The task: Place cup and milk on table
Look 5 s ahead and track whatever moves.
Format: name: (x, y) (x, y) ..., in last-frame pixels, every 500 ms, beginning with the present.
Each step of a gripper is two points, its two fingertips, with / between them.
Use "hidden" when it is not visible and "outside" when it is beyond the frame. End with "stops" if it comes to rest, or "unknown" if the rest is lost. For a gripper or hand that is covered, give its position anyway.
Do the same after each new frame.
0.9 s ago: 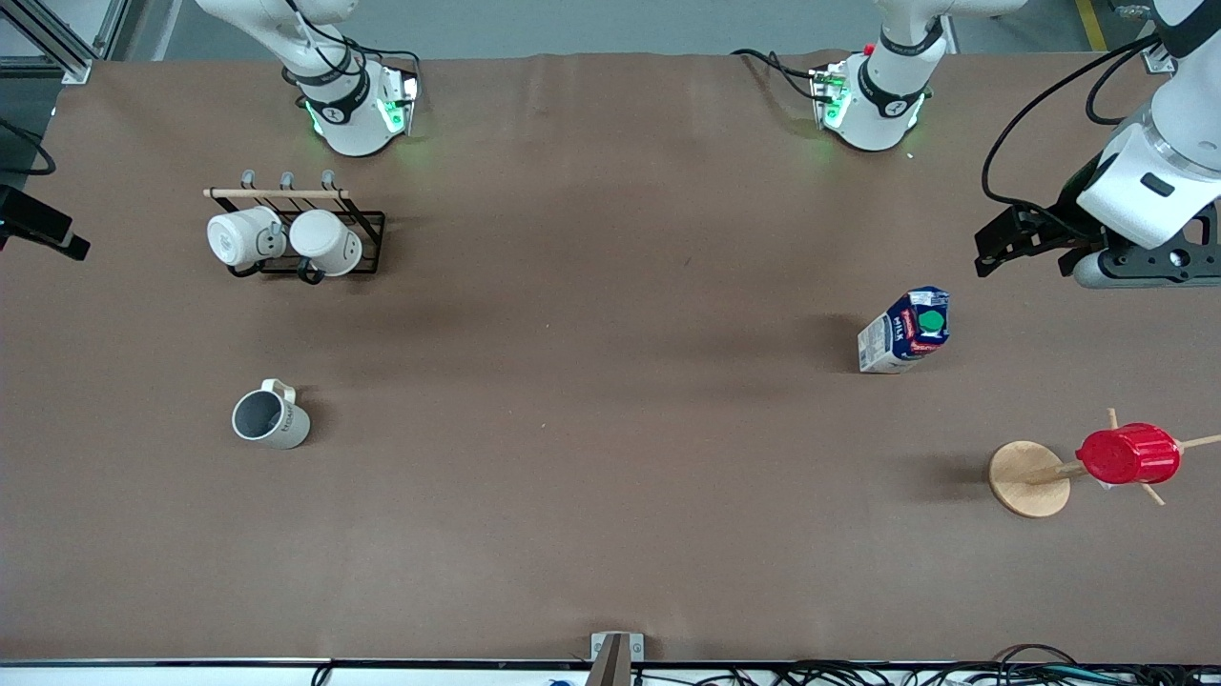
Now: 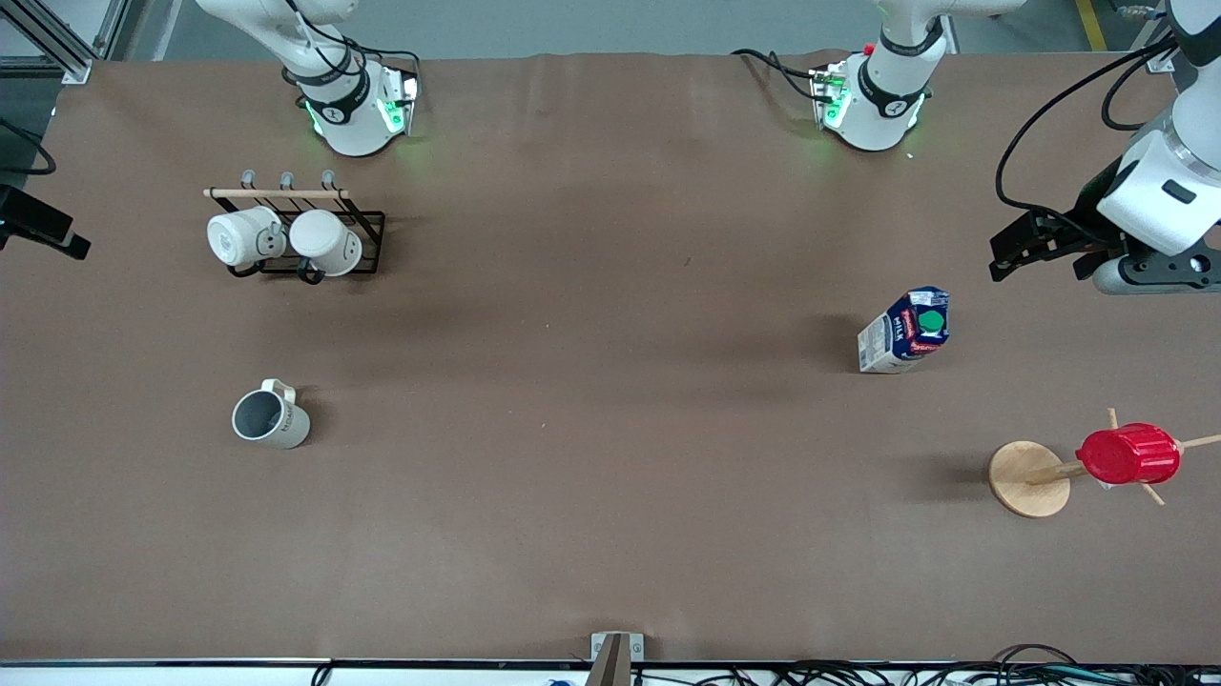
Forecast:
grey mug: (271, 415) (271, 415) (271, 415) (271, 415) (271, 416) (273, 419) (289, 408) (418, 388) (547, 369) (612, 362) (618, 364)
blue and white milk carton: (902, 332) (902, 332) (902, 332) (902, 332) (902, 332) (903, 332) (904, 341) (883, 366) (862, 391) (802, 395) (740, 387)
robot's left gripper: (995, 276)/(1073, 274) (977, 301)/(1050, 303) (931, 337)/(994, 338) (905, 342)/(964, 343) (899, 334)/(955, 336) (898, 331)/(950, 333) (914, 344)/(939, 345) (935, 369)/(961, 370) (904, 407)/(932, 410) (795, 399)/(821, 402) (719, 378)/(744, 379)
robot's right gripper: (9, 242)/(85, 250) (23, 248)/(97, 255) (135, 350)/(194, 353) (197, 402)/(250, 404) (228, 414)/(267, 416) (245, 422)/(248, 423) (253, 413)/(256, 413) (420, 387)/(423, 387) (555, 365)/(558, 366) (596, 353)/(598, 354) (584, 356)/(610, 365)

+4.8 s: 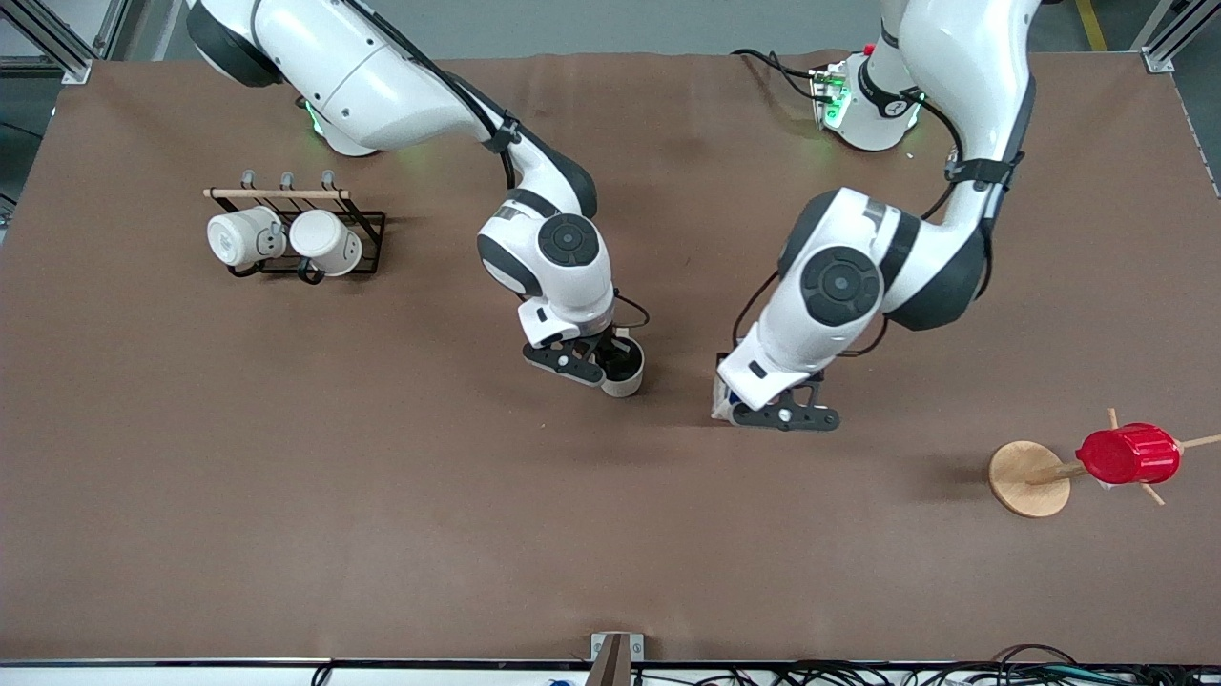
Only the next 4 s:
blue and white milk carton: (740, 387) hidden hidden hidden hidden (675, 351) stops
robot's left gripper: (742, 384)/(768, 386) (678, 363)/(704, 363) (673, 361)/(698, 361) (667, 353)/(691, 354) (657, 355)/(713, 358) (717, 352)/(782, 351) (832, 316)/(902, 314) (916, 300)/(989, 298) (994, 284)/(1072, 287)
robot's right gripper: (590, 358)/(603, 362) (550, 358)/(598, 377) (389, 366)/(451, 387) (148, 336)/(222, 356) outside/(67, 268) (1, 253)/(83, 261) (7, 253)/(88, 262) stops

